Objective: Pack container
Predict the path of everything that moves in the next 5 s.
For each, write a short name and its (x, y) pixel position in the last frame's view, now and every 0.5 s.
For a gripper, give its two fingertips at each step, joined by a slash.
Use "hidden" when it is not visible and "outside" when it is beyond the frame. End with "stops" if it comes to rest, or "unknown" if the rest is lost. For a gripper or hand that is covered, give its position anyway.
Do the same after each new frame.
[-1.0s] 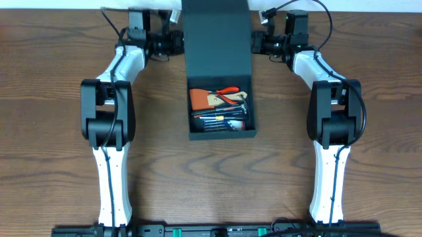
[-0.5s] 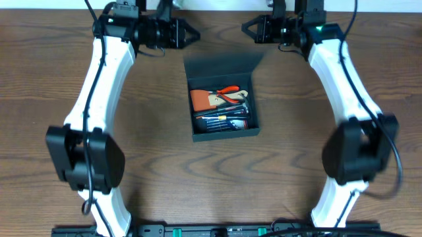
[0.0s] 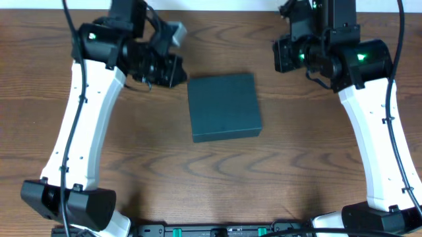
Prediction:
robot's left gripper: (185, 82)/(185, 82) (200, 109)/(200, 110) (197, 121)/(197, 121) (193, 122)/(194, 122) (154, 100)/(159, 103) (84, 133)/(102, 138) (45, 170)/(101, 181) (45, 175)/(100, 186) stops
robot's right gripper: (274, 50)/(274, 50) (258, 97)/(258, 97) (251, 117)/(251, 117) (249, 125)/(249, 125) (254, 101)/(257, 100) (355, 137)/(358, 137) (363, 192)/(420, 187) (358, 208)/(413, 201) (360, 207)/(416, 202) (361, 156)/(405, 174) (321, 145)/(349, 161)

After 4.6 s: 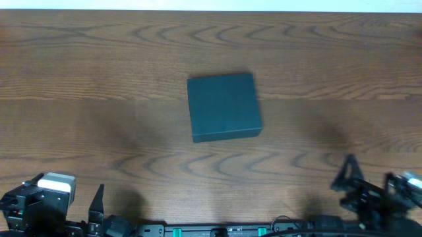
robot's left gripper: (45, 175)/(100, 186) (45, 175)/(100, 186) (45, 175)/(100, 187) (45, 175)/(100, 187) (45, 175)/(100, 187) (46, 166)/(102, 177) (78, 110)/(123, 109) (88, 130)/(128, 128) (90, 139)/(128, 135) stops
robot's right gripper: (348, 153)/(385, 170) (321, 142)/(350, 156) (313, 138)/(347, 146) stops

